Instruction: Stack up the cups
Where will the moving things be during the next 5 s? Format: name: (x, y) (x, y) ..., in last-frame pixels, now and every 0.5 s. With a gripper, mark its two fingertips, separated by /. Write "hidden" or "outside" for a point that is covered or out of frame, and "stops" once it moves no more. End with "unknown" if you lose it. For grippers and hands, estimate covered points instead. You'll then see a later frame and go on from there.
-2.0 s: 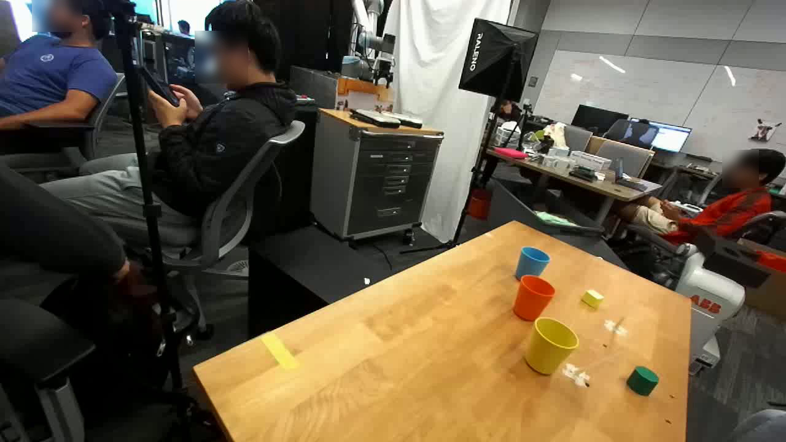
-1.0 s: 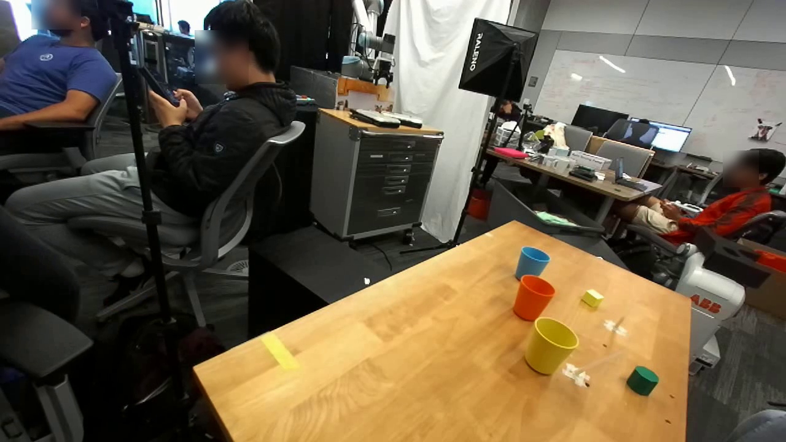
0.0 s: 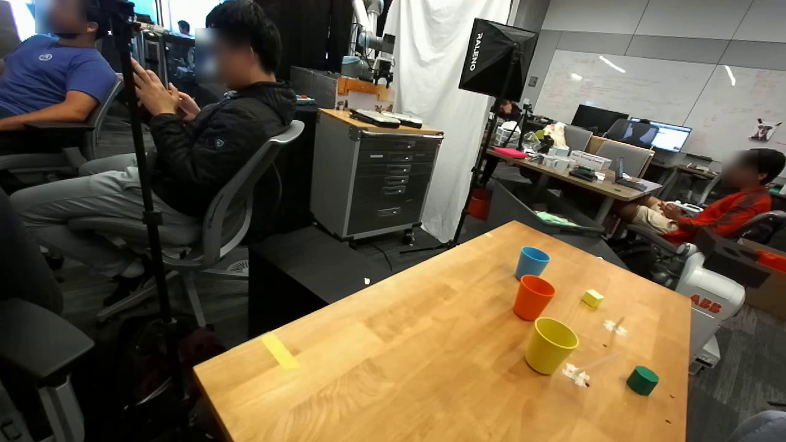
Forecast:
gripper: outside (735, 184)/(716, 173) (666, 189)/(645, 181) (640, 219)/(619, 216) (617, 253)/(597, 255) (598, 274)/(579, 280) (596, 289)/(578, 297) (595, 305)/(580, 317) (586, 317)/(572, 334) (576, 324)/(564, 342) (565, 330)/(558, 339)

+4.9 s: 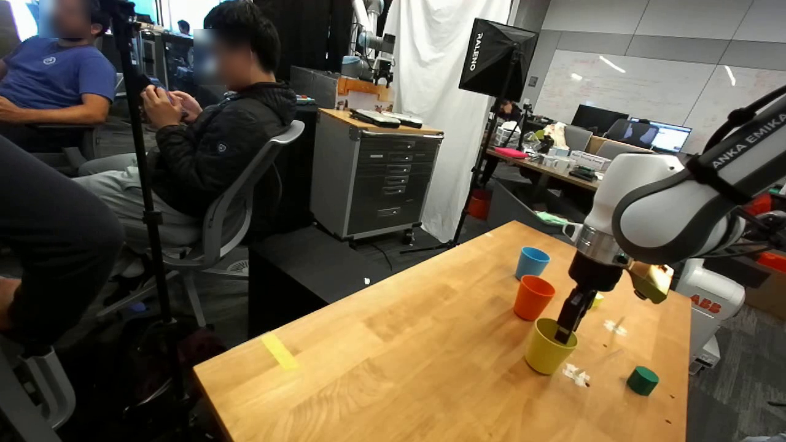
yellow cup: (550, 345) (548, 344) (548, 330) (562, 280) (580, 238) (573, 228) (566, 235) (563, 247) (556, 255) (551, 261) (547, 267)
gripper: (569, 328)/(560, 341) (556, 332)/(555, 334) (555, 326)/(554, 327) (573, 278)/(572, 278) (597, 233)/(596, 232) (591, 228)/(589, 227) (579, 234)/(578, 233) (580, 249)/(579, 249) (569, 252)/(567, 252) (567, 259)/(566, 258) (564, 266)/(563, 265)

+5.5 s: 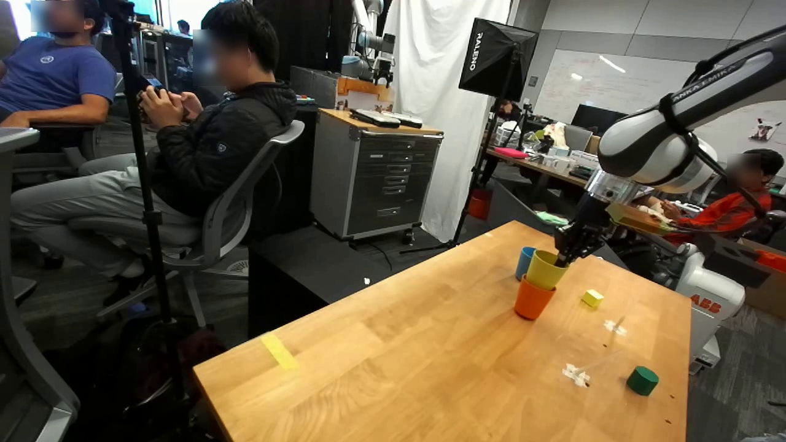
yellow cup: (544, 273) (542, 273) (539, 274) (543, 277) (550, 276) (544, 282) (535, 290) stops
gripper: (561, 270)/(559, 270) (560, 271)/(558, 271) (554, 269)/(552, 269) (557, 274)/(555, 274) (564, 272)/(562, 272) (574, 270)/(564, 270) (577, 264)/(555, 263) (584, 244)/(556, 240) (605, 211)/(576, 199) (614, 216)/(585, 202) (603, 228)/(573, 214)

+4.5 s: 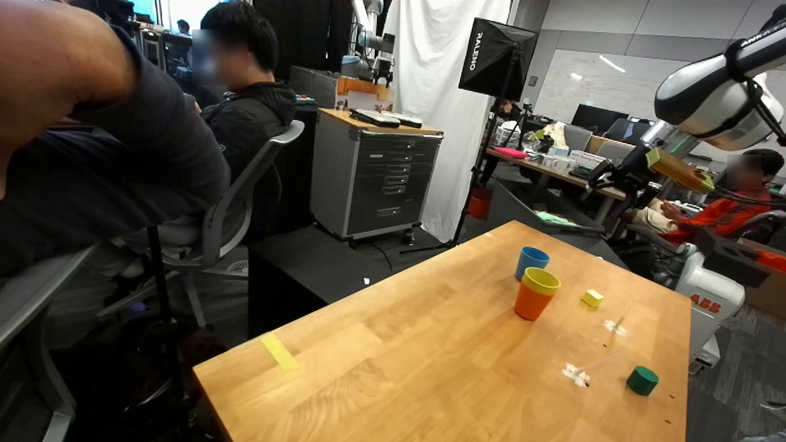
gripper: (614, 217)/(584, 203) (602, 229)/(572, 214) (591, 240)/(562, 227) (582, 252)/(553, 240) (580, 259)/(550, 248) (576, 263)/(545, 254) (574, 267)/(543, 258) (567, 268)/(546, 263) (555, 264)/(553, 263) stops

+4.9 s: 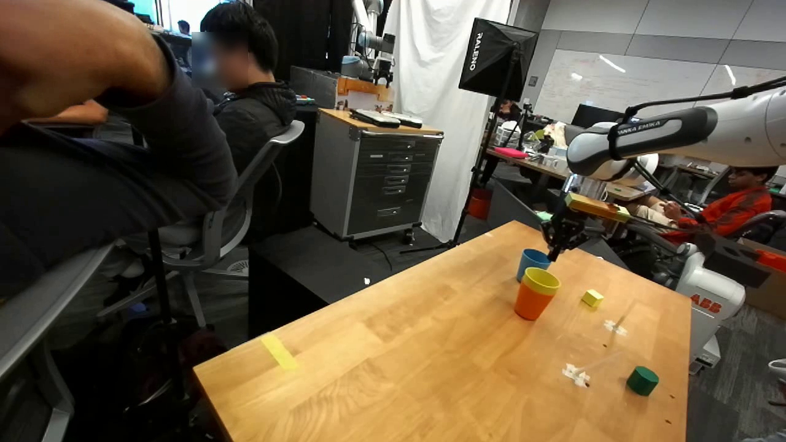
blue cup: (533, 268) (537, 247) (544, 227) (569, 233) (586, 259) (587, 270) (582, 256) (573, 245) (561, 247) (555, 256) (554, 267)
gripper: (554, 261)/(552, 261) (553, 246)/(551, 245) (565, 219)/(564, 219) (590, 220)/(589, 219) (613, 250)/(612, 250) (606, 263)/(605, 263) (606, 246)/(605, 245) (598, 235)/(597, 235) (583, 239)/(581, 238) (578, 248)/(577, 248) (578, 260)/(577, 259)

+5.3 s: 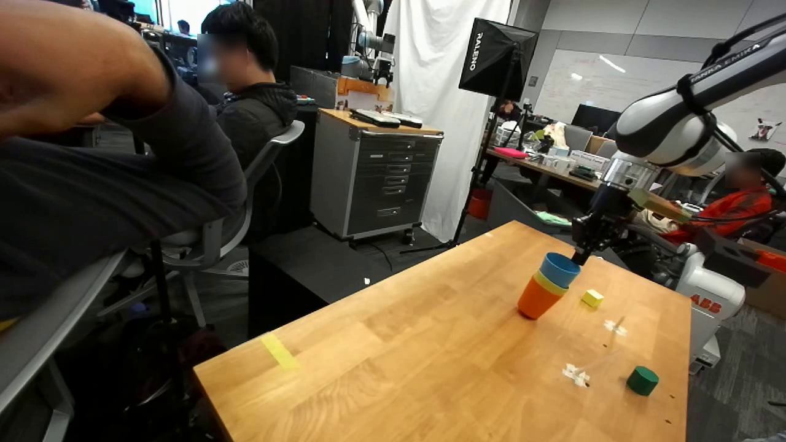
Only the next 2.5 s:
blue cup: (555, 274) (546, 281) stops
gripper: (579, 265)/(576, 264) (585, 264)/(567, 260) (591, 244)/(565, 237) (603, 232)/(579, 225) (653, 250)/(639, 249) (668, 257)/(659, 259)

